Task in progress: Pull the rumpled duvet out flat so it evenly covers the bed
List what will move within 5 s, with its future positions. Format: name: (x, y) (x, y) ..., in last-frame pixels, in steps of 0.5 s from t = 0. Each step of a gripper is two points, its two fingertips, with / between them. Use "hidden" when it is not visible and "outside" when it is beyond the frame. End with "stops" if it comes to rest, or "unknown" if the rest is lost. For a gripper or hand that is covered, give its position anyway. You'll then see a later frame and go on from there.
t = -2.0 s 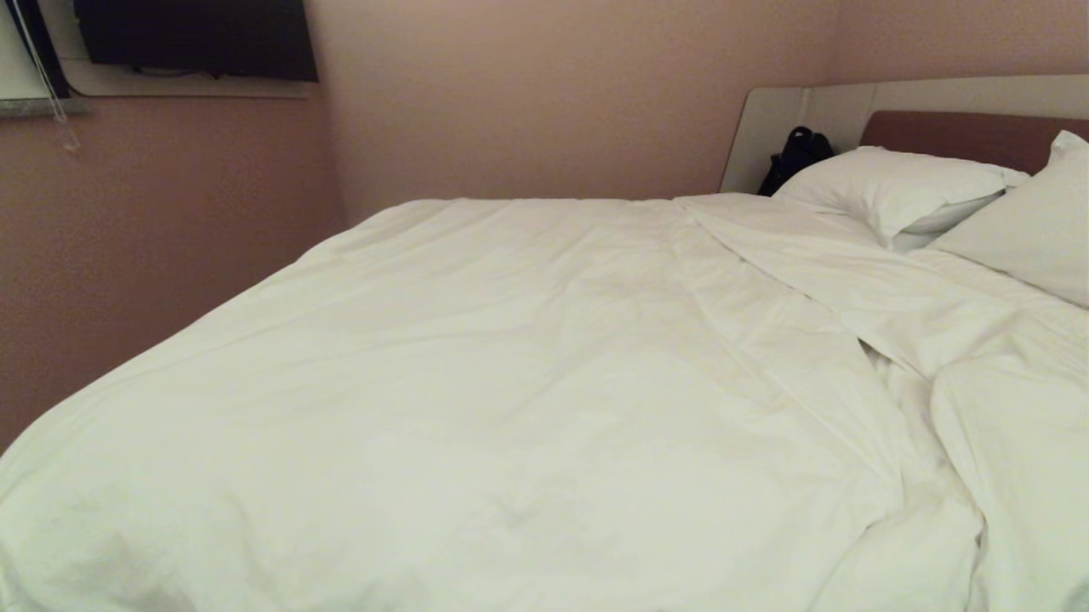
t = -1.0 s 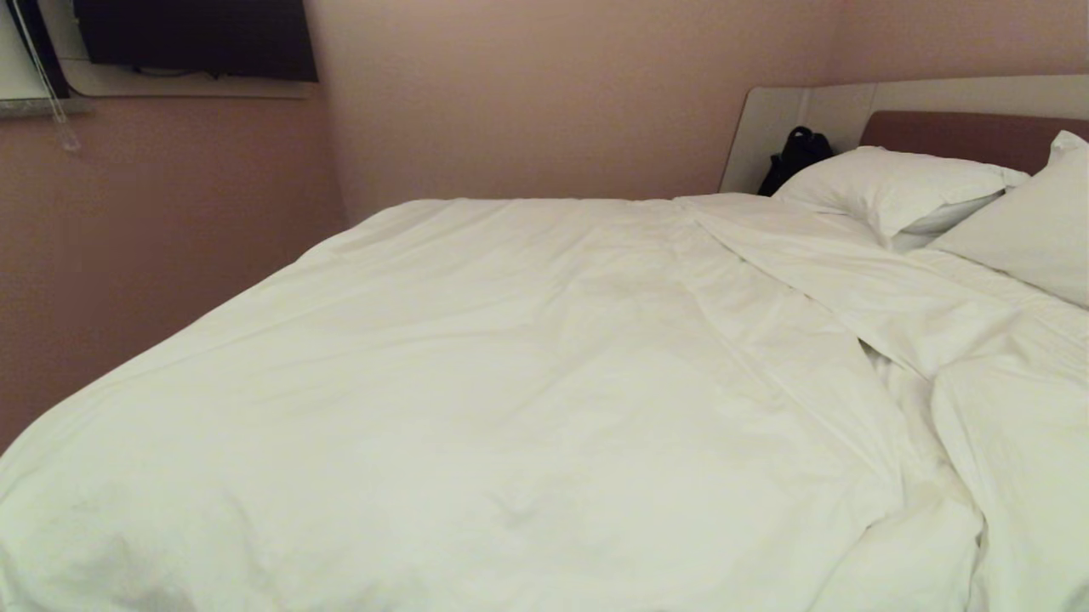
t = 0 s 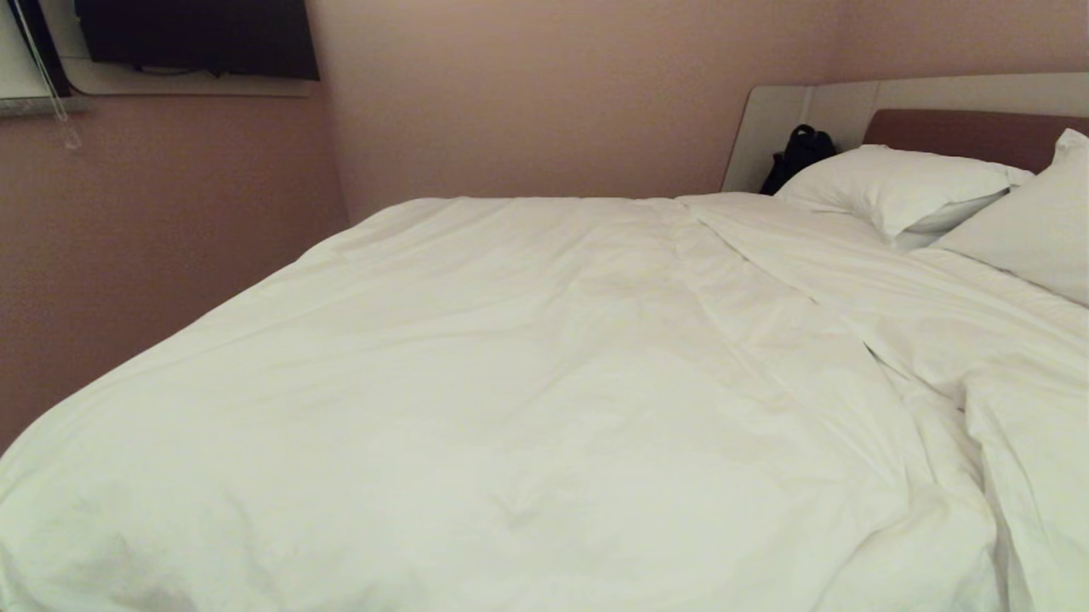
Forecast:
robot's right gripper: outside outside outside outside outside (1065, 350)/(1073, 358) (992, 378)/(992, 378) (974, 344)/(974, 344) (983, 326)/(983, 326) (998, 324)/(999, 324) (995, 387)/(995, 387)

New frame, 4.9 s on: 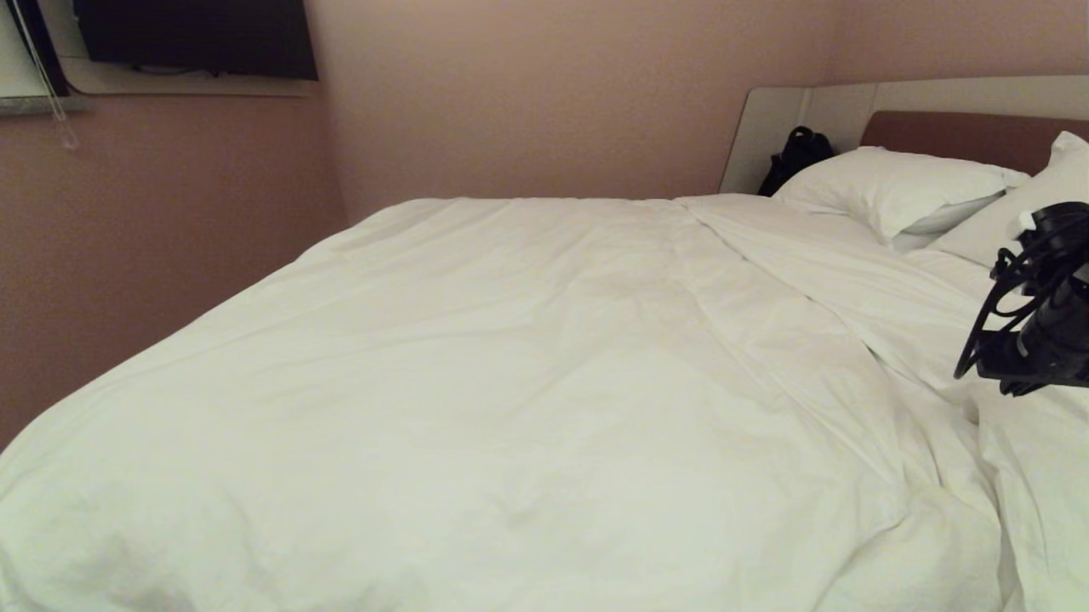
robot's right gripper: (1001, 379)/(1001, 379) (935, 389)/(981, 397) (925, 400)/(1001, 411) (933, 409)/(1024, 419) (914, 429)/(1007, 435) (914, 445)/(1006, 446) (922, 454)/(990, 453) (962, 449)/(962, 449) (1010, 436)/(1010, 435) (1075, 432)/(1076, 432) (1057, 447)/(1058, 447)

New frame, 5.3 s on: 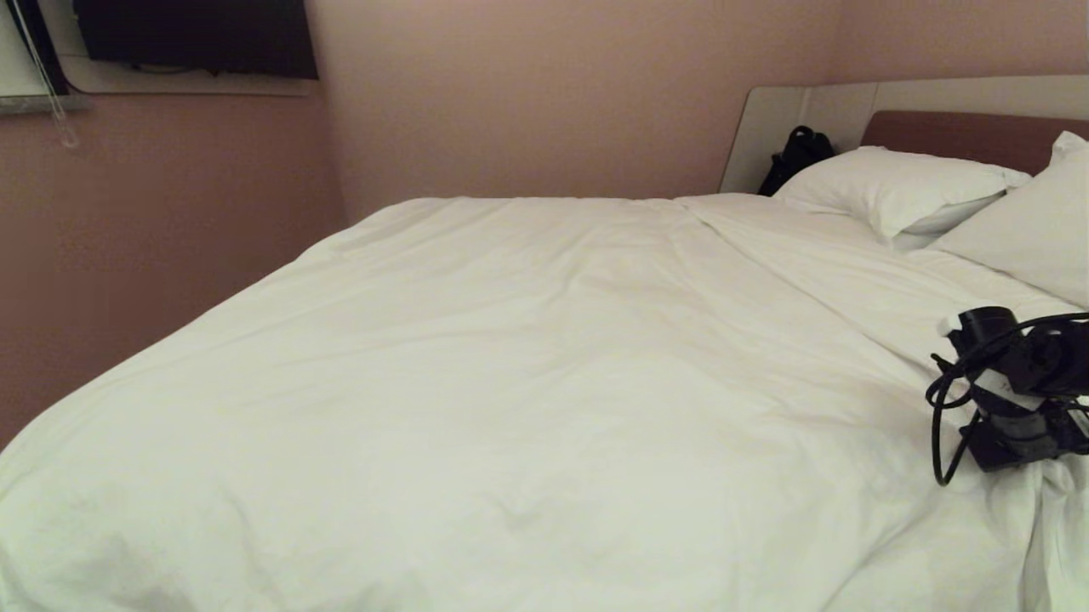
robot's right gripper: (1024, 452)/(1047, 447) (987, 432)/(1063, 417) outside outside outside outside outside outside outside outside outside

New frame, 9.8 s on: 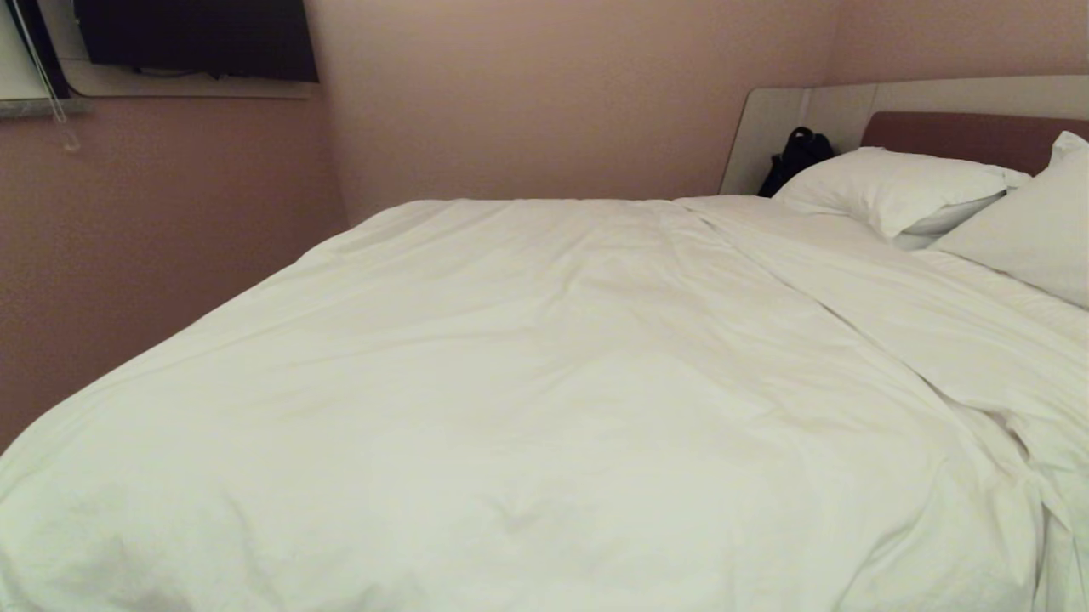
robot's right gripper: outside outside (1019, 377)/(1019, 377) (1016, 461)/(1016, 461) (1087, 568)/(1087, 568) outside outside outside outside outside outside

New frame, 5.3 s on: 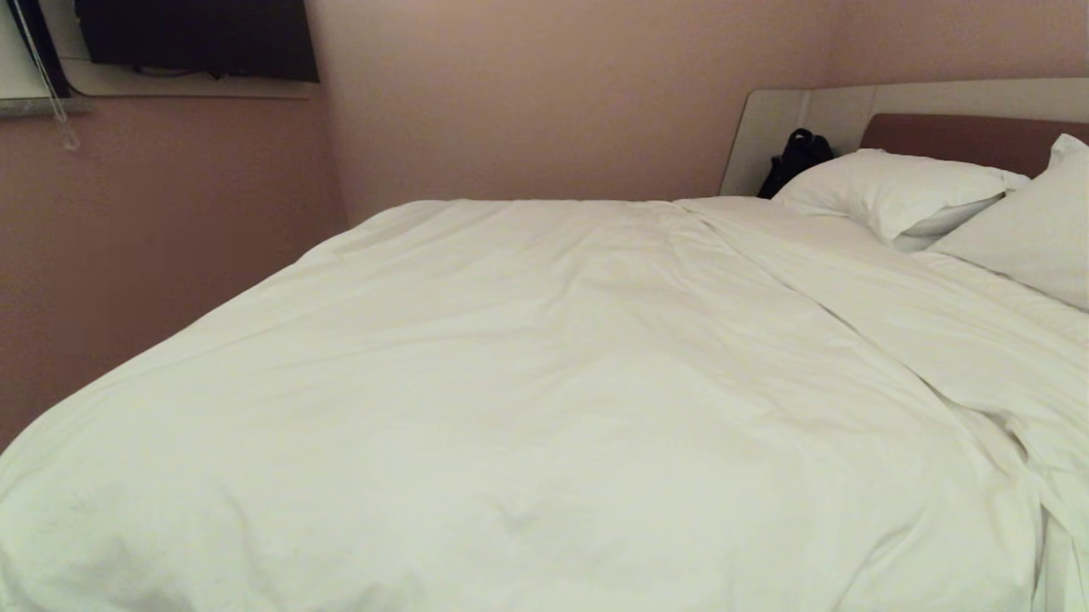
white duvet: (578, 425) (578, 425) (578, 425) (578, 425) (578, 425) (578, 425) (578, 425) (590, 425) (623, 422) (653, 420) (686, 420)

